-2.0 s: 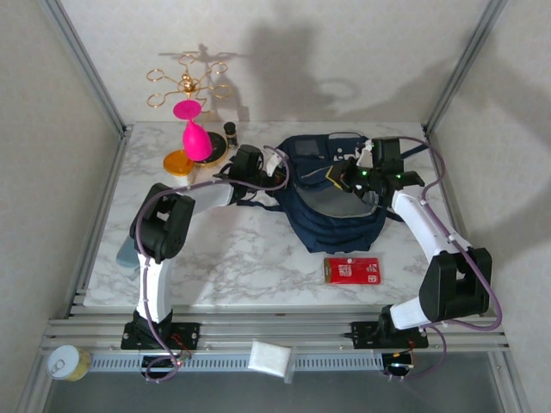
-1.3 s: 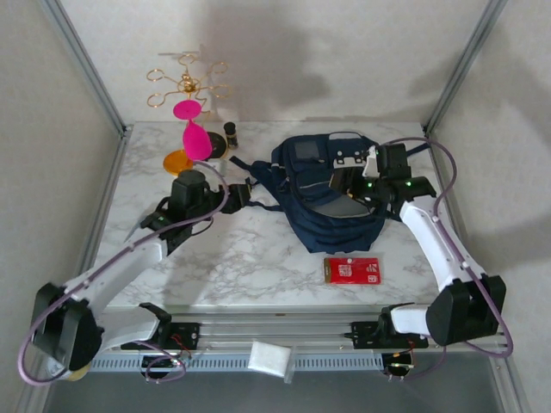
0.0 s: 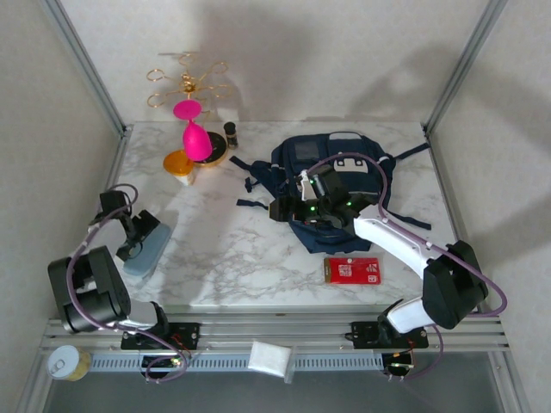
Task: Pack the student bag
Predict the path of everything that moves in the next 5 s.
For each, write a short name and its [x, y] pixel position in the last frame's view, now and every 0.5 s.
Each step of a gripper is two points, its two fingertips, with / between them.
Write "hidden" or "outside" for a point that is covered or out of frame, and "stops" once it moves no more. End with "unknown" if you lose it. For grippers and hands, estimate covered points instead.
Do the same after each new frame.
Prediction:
light blue pencil case: [147, 250] [159, 255] [175, 256] [196, 257] [228, 252] [234, 250] [236, 247] [263, 219] [319, 184] [363, 182] [398, 182]
robot's left gripper: [130, 249]/[150, 226] [128, 262]/[144, 234] [147, 274]/[162, 246] [172, 277]/[189, 251] [213, 269]/[232, 246] [208, 253]/[220, 239] [221, 253]/[226, 248] [220, 239]/[232, 228] [281, 190]/[301, 196] [332, 214]/[341, 229] [335, 206]/[339, 214]
robot's right gripper: [271, 214]/[293, 217] [270, 214]/[293, 218] [270, 217]/[293, 220] [260, 228]/[284, 231] [244, 240]/[264, 243] [242, 250]/[257, 255] [238, 251]/[246, 254] [253, 229]/[254, 230] [354, 184]/[356, 186] [402, 188]/[403, 191] [401, 189]/[403, 192]

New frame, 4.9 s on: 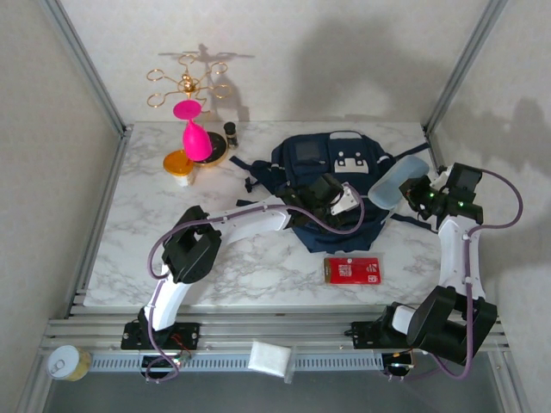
light blue pencil case: [398, 182] [399, 184] [394, 187] [365, 194] hidden hidden hidden hidden hidden hidden hidden
robot's left gripper: [334, 209]/[339, 218] [338, 205]/[343, 217] [347, 194]/[347, 195] [345, 155]/[346, 155] [342, 157]/[343, 157] [337, 152]/[338, 152] [323, 172]/[340, 171] [267, 183]/[282, 176] [279, 194]/[293, 186] stops
robot's right gripper: [401, 188]/[403, 191] [400, 190]/[403, 193] [404, 192]/[406, 195] [378, 205]/[380, 207] [335, 178]/[337, 182] [342, 172]/[349, 183] [369, 183]/[381, 195] [326, 227]/[341, 237] [332, 206]/[348, 212] [307, 209]/[317, 211] [312, 203]/[320, 204]

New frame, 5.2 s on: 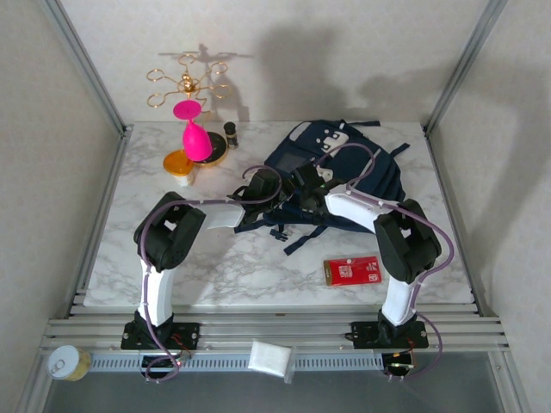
navy blue backpack: [331, 180] [332, 179] [332, 178] [332, 178] [332, 177] [332, 176] [329, 176] [322, 176] [318, 176] [316, 176] [310, 176]
robot's left gripper: [278, 197]/[289, 187] [277, 196]/[289, 186] [272, 190]/[284, 181] [272, 191]/[284, 181] [273, 191]/[286, 181] [313, 209]/[322, 196] [316, 195]/[316, 195] [288, 182]/[288, 182] [308, 205]/[313, 196] [309, 203]/[309, 203] [268, 186]/[268, 186]
robot's right gripper: [314, 202]/[319, 203] [320, 207]/[322, 208] [327, 214]/[334, 216] [327, 212]/[337, 214] [334, 211]/[335, 211] [329, 210]/[330, 211] [333, 210]/[334, 210] [332, 215]/[333, 215] [319, 216]/[320, 216] [327, 215]/[328, 215] [336, 206]/[337, 206]

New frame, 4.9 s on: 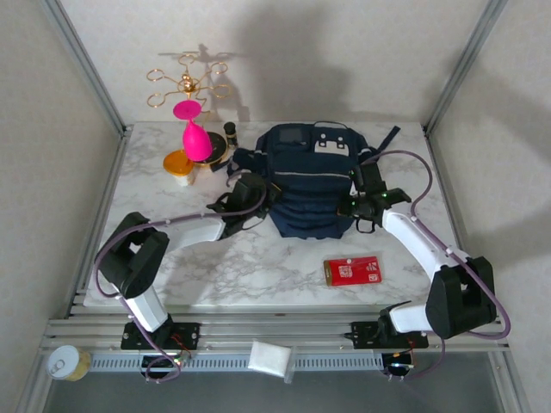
navy blue backpack: [311, 176] [307, 176] [305, 177] [298, 178] [289, 179] stops
robot's left gripper: [276, 190]/[276, 190] [295, 205]/[301, 194] [304, 203]/[305, 200] [277, 203]/[277, 202] [261, 197]/[261, 197] [259, 193]/[259, 193] [247, 187]/[247, 187] [241, 189]/[245, 185] [265, 199]/[275, 192] [276, 198]/[288, 189] [272, 197]/[284, 189]
robot's right gripper: [343, 207]/[344, 207] [323, 210]/[324, 210] [322, 211]/[323, 211] [333, 208]/[334, 208] [328, 197]/[328, 197] [327, 193]/[329, 193] [325, 189]/[326, 189] [321, 185]/[334, 180] [309, 179]/[323, 185] [305, 181]/[318, 187] [298, 180]/[307, 185]

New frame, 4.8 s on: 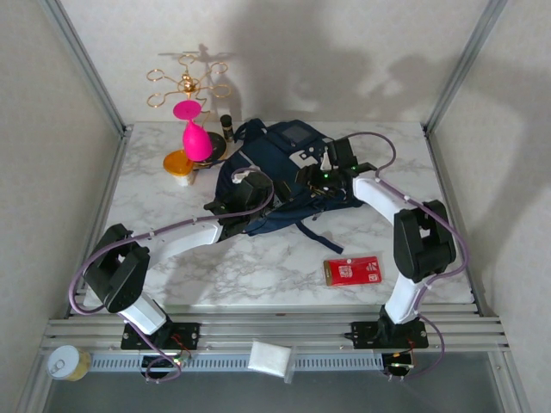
navy blue backpack: [285, 178] [285, 178] [282, 179] [279, 188] [276, 188] [276, 189] [276, 189] [277, 190] [279, 190] stops
robot's left gripper: [272, 197]/[284, 189] [271, 199]/[283, 190] [268, 208]/[281, 198] [271, 207]/[282, 199] [276, 214]/[284, 207] [275, 211]/[283, 202] [279, 208]/[284, 201] [280, 207]/[281, 207] [272, 211]/[272, 211] [284, 217]/[288, 215] [287, 215]/[297, 207]
robot's right gripper: [299, 182]/[311, 187] [298, 182]/[306, 186] [299, 182]/[299, 183] [293, 189]/[293, 189] [289, 190]/[289, 190] [287, 192]/[287, 192] [289, 192]/[289, 192] [289, 193]/[289, 193] [298, 190]/[298, 191] [306, 188]/[306, 188] [300, 189]/[300, 190]

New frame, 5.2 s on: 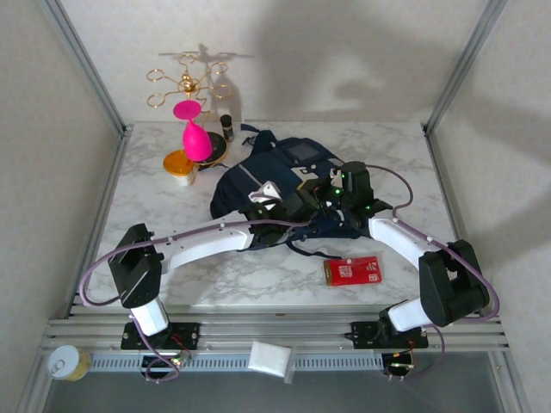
robot's left gripper: [287, 213]/[296, 204] [284, 207]/[291, 198] [284, 209]/[289, 204] [277, 210]/[283, 205] [279, 209]/[287, 202] [281, 211]/[285, 207] [274, 215]/[282, 208] [286, 210]/[293, 203] [280, 205]/[288, 197] [283, 206]/[287, 202] [284, 203]/[284, 203]

